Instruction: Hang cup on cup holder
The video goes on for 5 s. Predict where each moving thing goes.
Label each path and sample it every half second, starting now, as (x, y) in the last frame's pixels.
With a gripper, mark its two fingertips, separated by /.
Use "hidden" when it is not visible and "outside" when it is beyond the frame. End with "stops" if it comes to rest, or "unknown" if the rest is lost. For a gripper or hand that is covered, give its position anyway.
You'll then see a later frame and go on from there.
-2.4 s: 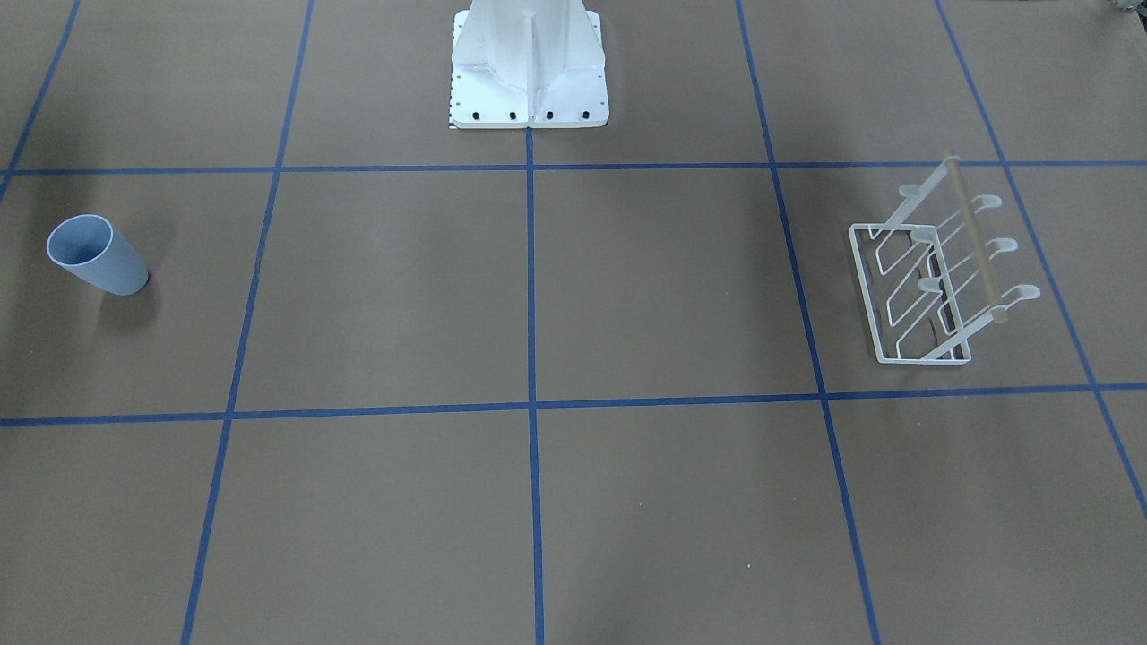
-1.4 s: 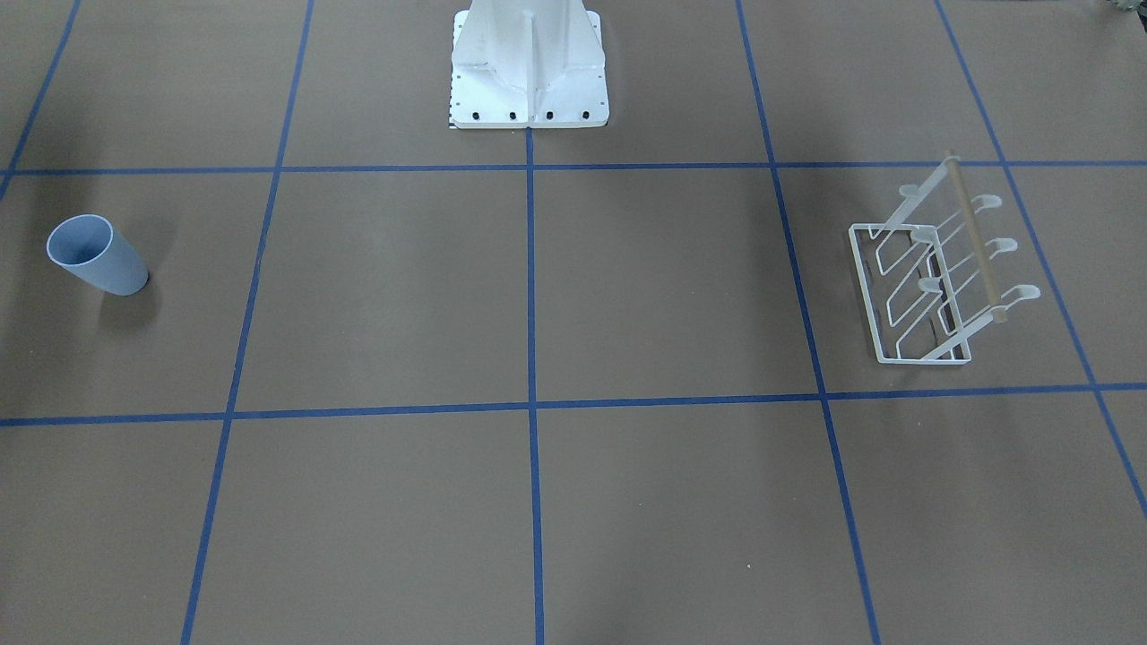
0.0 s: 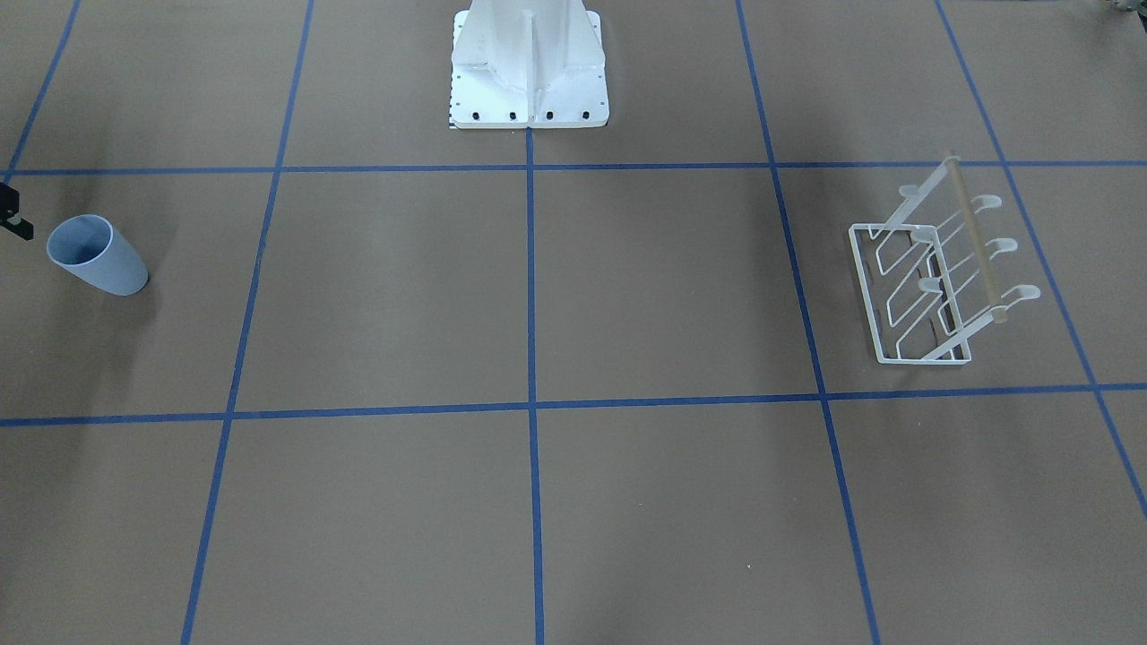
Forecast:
light blue cup: (99, 256) (99, 256) (99, 256) (99, 256) (122, 261) (158, 269) (199, 271) (279, 221) (358, 170) (415, 122) (456, 74)
robot's left gripper: outside outside outside outside outside outside (1126, 223)/(1070, 210) (945, 210)/(905, 185) (821, 171)/(784, 136) (732, 138)/(703, 95) (692, 105)/(674, 56)
robot's right gripper: (106, 224)/(47, 244) (133, 225)/(74, 245) (147, 232)/(91, 251) (136, 243)/(123, 248) (148, 227)/(145, 228) (166, 237)/(163, 238) (210, 250)/(208, 250) (283, 227)/(281, 228) (359, 172)/(357, 173) (410, 119)/(409, 120) (446, 72)/(445, 74)

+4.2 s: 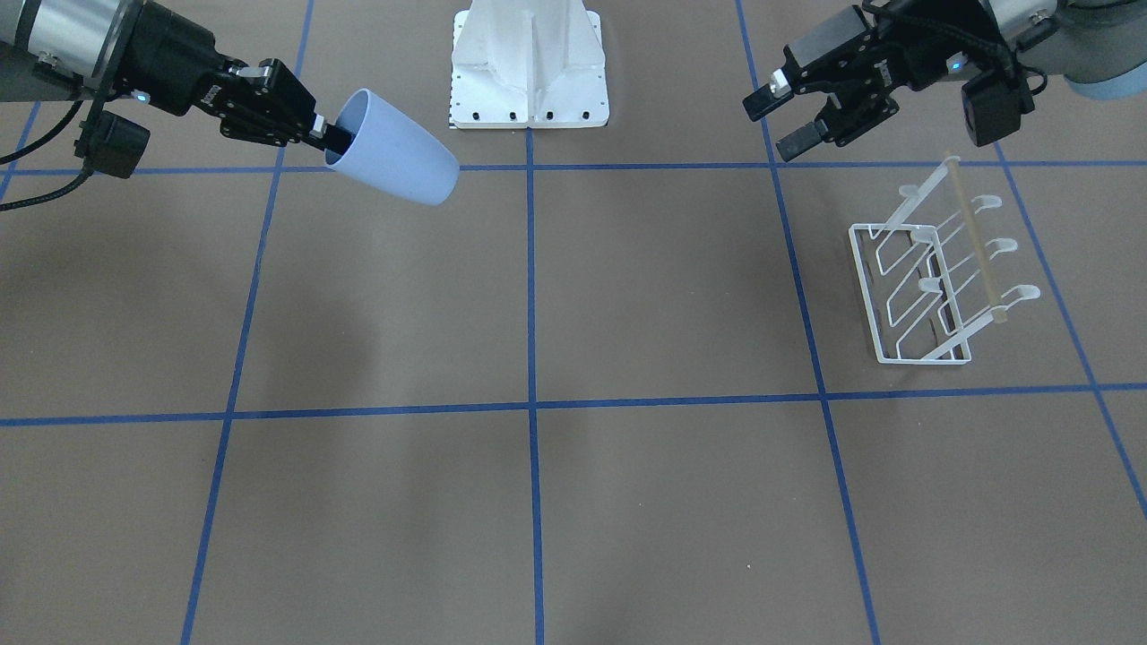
light blue cup: (393, 149) (433, 101) (473, 55) (504, 21) hidden hidden hidden hidden hidden hidden hidden
robot's left gripper: (783, 154)/(749, 116) (710, 123)/(686, 77) (682, 91)/(666, 41) (644, 47)/outside (626, 2)/outside outside outside outside outside stops
robot's right gripper: (379, 149)/(377, 150) (428, 97)/(427, 99) (465, 51)/(464, 52) (488, 8)/(488, 9) outside outside outside outside outside outside outside

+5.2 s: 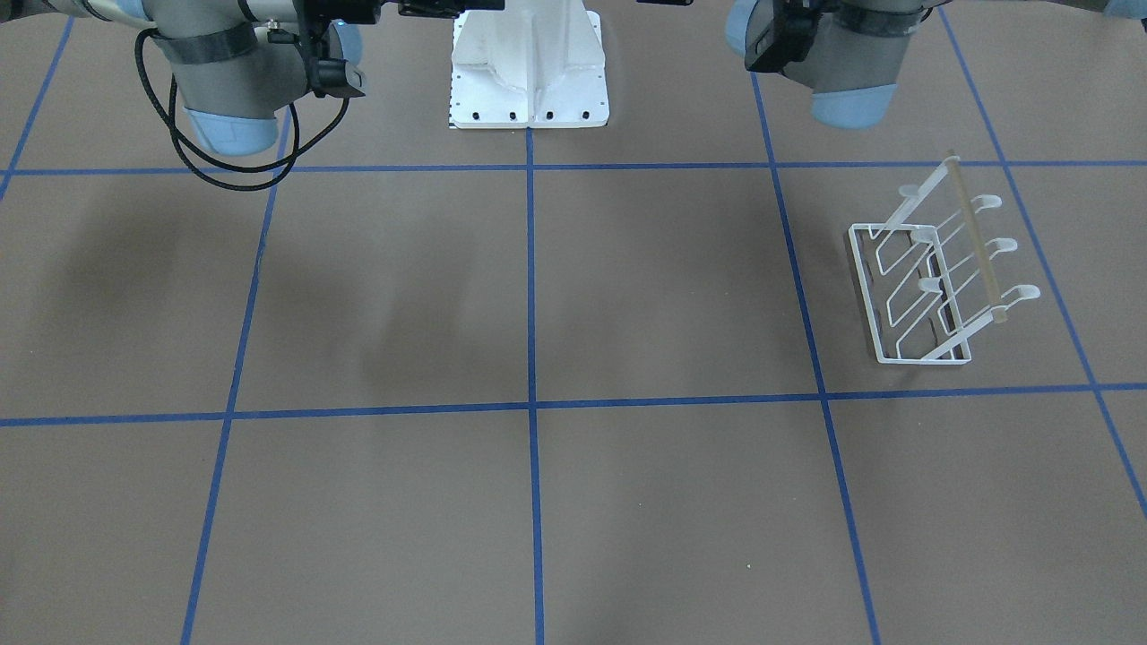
light blue cup: hidden hidden hidden (851, 115) (936, 190) (983, 232) (995, 239) (1009, 245) (1023, 252) (1002, 257) (976, 262)
robot's left gripper: outside outside (775, 64)/(778, 17) (920, 139)/(908, 103) (1004, 199)/(974, 174) (1028, 221)/(989, 202) (1034, 231)/(993, 219) (1072, 249)/(1022, 238) (1078, 238)/(1023, 230) (1044, 242)/(989, 235) (1027, 247)/(972, 241)
robot's right gripper: outside/(527, 6) (460, 39)/(468, 73) (322, 136)/(325, 173) (164, 223)/(153, 259) (80, 267)/(43, 300) (68, 283)/(21, 312) (69, 284)/(21, 312) (44, 304)/outside (18, 322)/outside outside outside

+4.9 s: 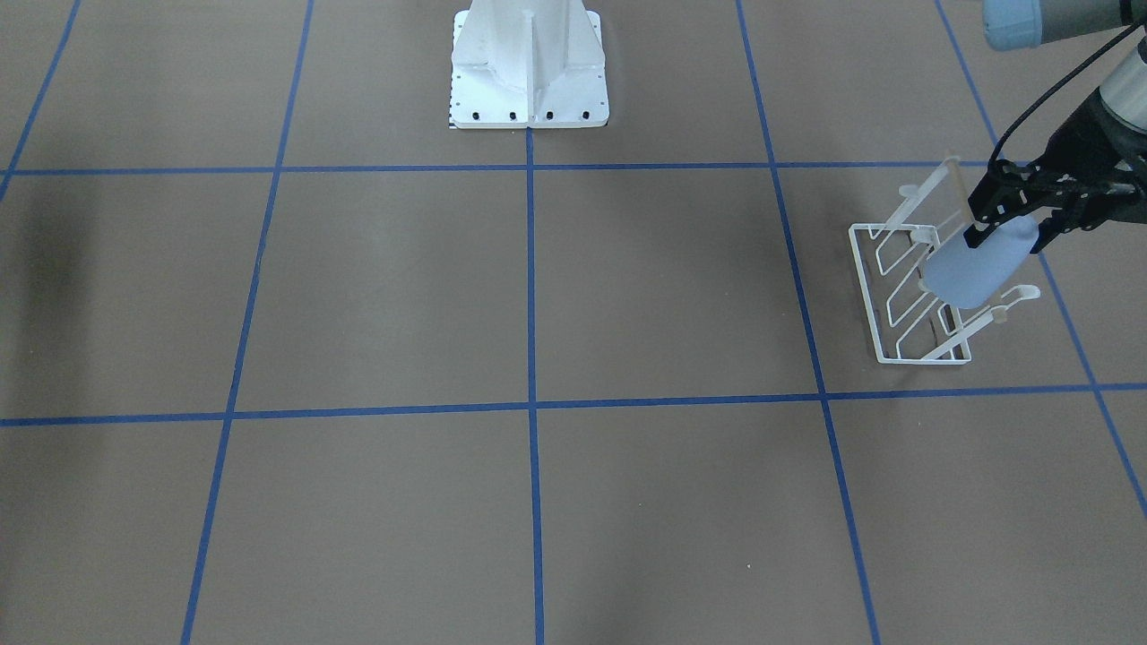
light blue cup: (979, 262) (966, 266) (953, 271) (936, 280) (921, 289) (909, 299) stops
robot's left gripper: (1030, 247)/(975, 241) (1014, 249)/(960, 242) (999, 258)/(945, 252) (979, 265)/(926, 259) (970, 276)/(918, 270) (964, 279)/(911, 273) (972, 275)/(901, 265) (1074, 269)/(991, 257) outside/(1110, 261) outside outside

